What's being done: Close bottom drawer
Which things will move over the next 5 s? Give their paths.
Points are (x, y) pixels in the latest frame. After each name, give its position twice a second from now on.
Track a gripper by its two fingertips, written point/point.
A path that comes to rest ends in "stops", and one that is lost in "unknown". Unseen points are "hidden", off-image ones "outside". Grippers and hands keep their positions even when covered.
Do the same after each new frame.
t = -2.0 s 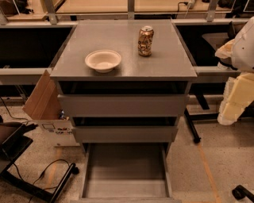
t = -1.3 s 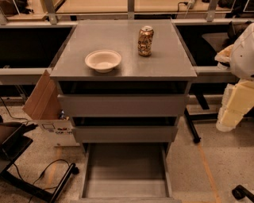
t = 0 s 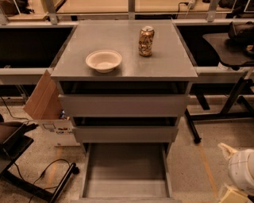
robot gripper: (219, 145)/(221, 201) (217, 154)/(218, 201) (209, 163)/(209, 201) (196, 174)/(195, 201) (180, 191)/(179, 201) outside outside outside outside outside outside

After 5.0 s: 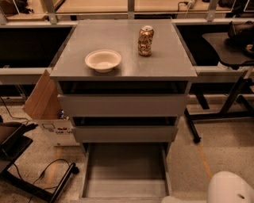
grey cabinet drawer: (126, 171) (126, 166) (126, 161) (126, 157) (126, 154) (126, 153) (126, 147) (126, 145) (126, 144) stops
robot gripper: outside outside outside (130, 196)/(129, 199) (125, 183)/(124, 186) (126, 182)/(124, 185) (126, 179)/(125, 182) (128, 171)/(126, 174) (128, 168)/(127, 171) (128, 167)/(125, 176) (129, 161)/(125, 183)

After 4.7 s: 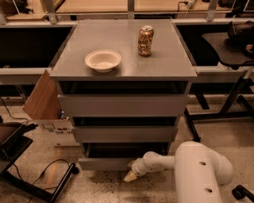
grey cabinet drawer: (126, 144) (126, 141) (126, 140) (126, 140) (126, 140) (126, 140) (126, 140) (126, 140) (126, 140) (126, 139) (126, 136)
robot gripper: (128, 165)/(125, 180) (130, 160)/(126, 185) (129, 161)/(125, 183) (127, 167)/(125, 177) (126, 170)/(125, 172) (126, 168)/(125, 171) (126, 165)/(125, 168) (125, 162)/(124, 165) (125, 162)/(124, 167) (126, 158)/(123, 171) (129, 152)/(123, 181)

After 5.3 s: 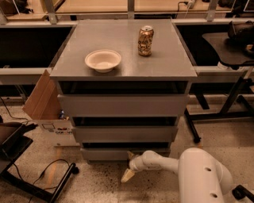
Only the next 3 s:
robot gripper: (128, 151)/(122, 182) (132, 158)/(126, 184) (135, 167)/(133, 183) (144, 161)/(143, 165) (146, 154)/(144, 168) (147, 147)/(143, 171) (146, 143)/(143, 167)

